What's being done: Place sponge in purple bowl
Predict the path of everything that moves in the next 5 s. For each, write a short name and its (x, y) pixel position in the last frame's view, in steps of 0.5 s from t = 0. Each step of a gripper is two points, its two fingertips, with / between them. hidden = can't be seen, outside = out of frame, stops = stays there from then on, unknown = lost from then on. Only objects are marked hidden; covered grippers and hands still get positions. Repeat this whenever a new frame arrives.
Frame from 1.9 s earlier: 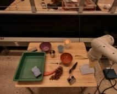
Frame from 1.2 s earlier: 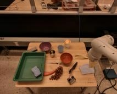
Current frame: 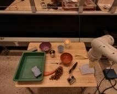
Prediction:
robot's right gripper: (90, 67)/(87, 56) (90, 67)/(87, 56) (90, 67)/(87, 56) (86, 63)/(81, 52) (77, 61)/(71, 50) (77, 61)/(71, 50) (76, 59)/(70, 49) (66, 53)/(58, 44) (53, 49)/(42, 44) (51, 49)/(40, 44) (45, 45)/(33, 43)

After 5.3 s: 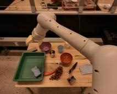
robot's right gripper: (39, 45)/(27, 45) (37, 47)/(25, 48) (30, 56)/(18, 60) (30, 62)/(19, 67) (37, 65)/(26, 70) (38, 66)/(28, 72) (39, 67)/(29, 72) (39, 67)/(29, 72) (39, 66)/(30, 73) (39, 67)/(31, 74) (40, 68)/(31, 74)

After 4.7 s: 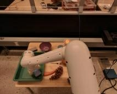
blue-grey sponge: (36, 72) (36, 72) (36, 73) (35, 70) (33, 67) (31, 63) (31, 63) (36, 57) (40, 52) (43, 49) (45, 47)
robot's right gripper: (39, 67)/(31, 74) (39, 69)/(32, 74) (36, 71)/(35, 72) (36, 70)/(35, 71) (34, 65)/(33, 65) (29, 60)/(28, 60) (29, 60)/(28, 60) (34, 54)/(34, 55) (40, 49)/(39, 49) (41, 45)/(41, 45) (43, 44)/(43, 45)

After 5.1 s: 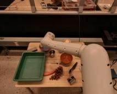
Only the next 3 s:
blue-grey sponge: (45, 47) (48, 47) (50, 46) (48, 47) (47, 47) (48, 47) (48, 46)
robot's right gripper: (44, 44)/(43, 45) (47, 44)/(46, 44) (49, 43)/(49, 44) (49, 43)/(48, 43) (48, 43)/(48, 43) (49, 42)/(48, 42) (49, 42)/(49, 42)

